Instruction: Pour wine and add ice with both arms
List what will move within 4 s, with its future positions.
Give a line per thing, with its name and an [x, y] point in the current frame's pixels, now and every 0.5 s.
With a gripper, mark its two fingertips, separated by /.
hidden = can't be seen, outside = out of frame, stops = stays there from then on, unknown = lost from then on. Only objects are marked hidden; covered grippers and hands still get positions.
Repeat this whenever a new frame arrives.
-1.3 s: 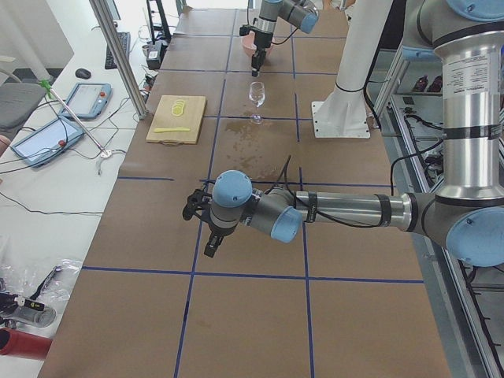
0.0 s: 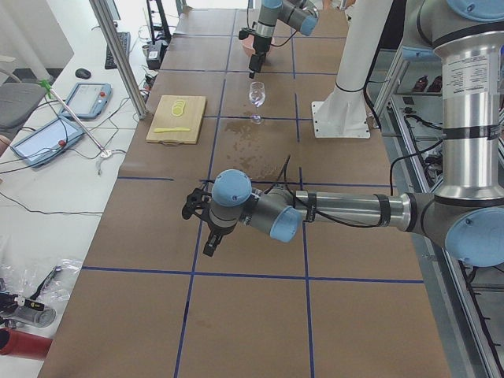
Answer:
robot's left gripper: [211, 250]/[223, 225] [207, 248]/[220, 223] [203, 245]/[217, 221] [202, 255]/[216, 231] [212, 280]/[225, 252] [213, 274]/[220, 245] [215, 264]/[218, 236] [216, 256]/[222, 228] [214, 251]/[221, 224]
robot's right gripper: [251, 83]/[257, 77] [241, 61]/[245, 54] [238, 31]/[238, 23] [241, 14]/[239, 6] stops

